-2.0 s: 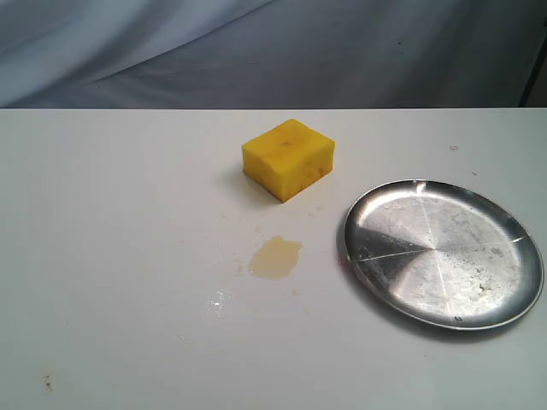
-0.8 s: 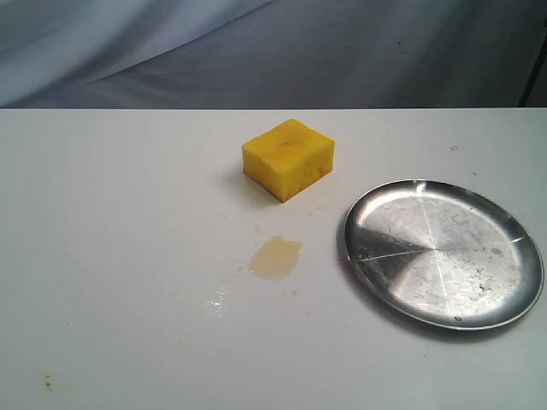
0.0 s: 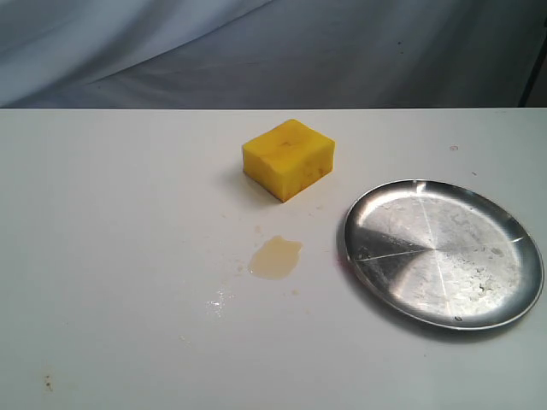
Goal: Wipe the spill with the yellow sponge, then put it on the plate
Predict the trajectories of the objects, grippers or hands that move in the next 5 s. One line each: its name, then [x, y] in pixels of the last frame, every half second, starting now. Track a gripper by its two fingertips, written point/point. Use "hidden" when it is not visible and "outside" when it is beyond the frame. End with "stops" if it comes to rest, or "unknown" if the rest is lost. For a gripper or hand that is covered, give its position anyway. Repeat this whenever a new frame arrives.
robot's right gripper: outside outside outside outside outside outside outside outside [440, 149]/[440, 149] [327, 122]/[353, 120] [283, 113]/[323, 110]

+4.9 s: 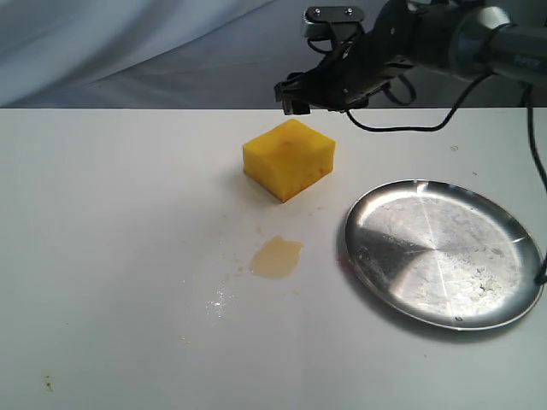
yellow sponge: [288, 159] [288, 159] [287, 167] [276, 190] [259, 238] [275, 265] [274, 257] [259, 246] [236, 287] [265, 274] [207, 267]
robot's right gripper: [285, 108]/[325, 105] [289, 141]/[328, 139] [298, 147]/[314, 147] [283, 174]/[288, 174] [267, 221]/[272, 219] [291, 246]/[296, 245] [308, 226]/[313, 226] [279, 218]/[283, 217] [237, 263]/[241, 261] [291, 254]/[296, 253] [242, 221]/[246, 220]

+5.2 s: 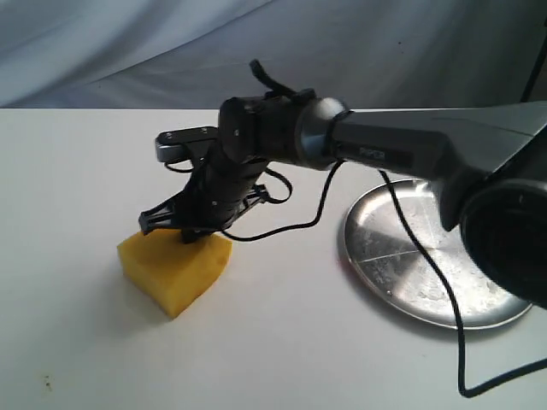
yellow sponge: [174, 267] [198, 332] [267, 264] [229, 261] [181, 305] [217, 313] [302, 257] [405, 234] [423, 229] [420, 242] [422, 241]
robot's right gripper: [184, 242]/[188, 240] [208, 301]/[213, 299] [284, 243]/[288, 242] [243, 224]/[247, 223] [176, 284]/[181, 282] [234, 297]/[238, 295] [305, 225]/[309, 224] [445, 205]/[451, 206] [444, 212]/[449, 213] [420, 207]/[461, 216] [465, 87]/[510, 101]

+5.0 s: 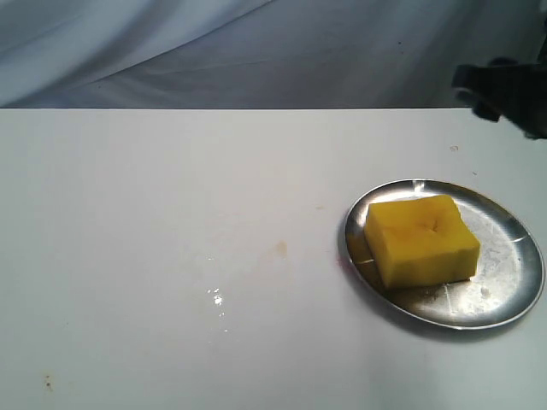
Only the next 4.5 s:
robot's right gripper: [465, 87]/[510, 101] outside outside outside outside outside outside outside stops

